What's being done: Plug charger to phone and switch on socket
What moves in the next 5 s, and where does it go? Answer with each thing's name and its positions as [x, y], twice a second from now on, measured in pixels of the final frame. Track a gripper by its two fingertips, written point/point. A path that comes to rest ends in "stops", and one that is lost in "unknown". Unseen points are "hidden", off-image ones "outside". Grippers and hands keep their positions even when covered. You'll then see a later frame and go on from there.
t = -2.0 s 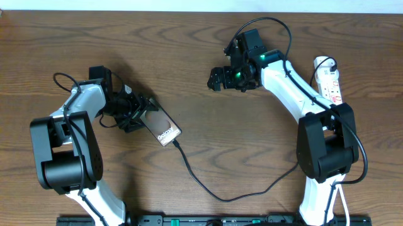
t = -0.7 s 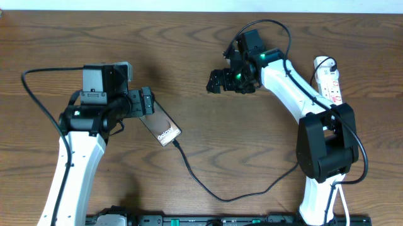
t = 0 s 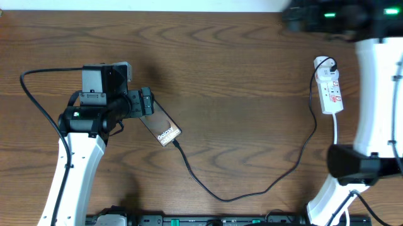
robot's right gripper: [291, 16]/[325, 19] [383, 50]/outside [346, 65]/[375, 71] [323, 74]/[348, 78] [315, 74]/[339, 76] [312, 76]/[335, 80] [313, 76]/[335, 80] [338, 70]/[364, 78] [347, 50]/[379, 56] [352, 38]/[390, 42] [352, 39]/[390, 42]

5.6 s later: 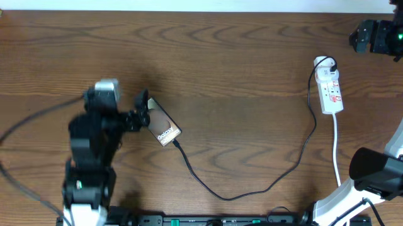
robot's left gripper: [114, 90]/[146, 92] [111, 117]/[143, 120] [108, 127]/[139, 128] stops
robot's right gripper: [352, 39]/[390, 42] [352, 39]/[390, 42] [352, 39]/[390, 42] [352, 39]/[390, 42] [352, 39]/[390, 42] [352, 39]/[390, 42] [345, 7]/[382, 6] [271, 19]/[306, 5] [268, 81]/[302, 67] [267, 128]/[299, 116] [269, 136]/[301, 125]

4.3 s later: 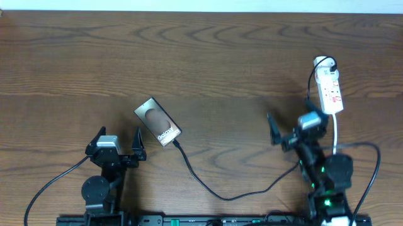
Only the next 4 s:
robot's right gripper: [269, 115]/[303, 101] [268, 132]/[300, 119] [273, 135]/[306, 125] stops

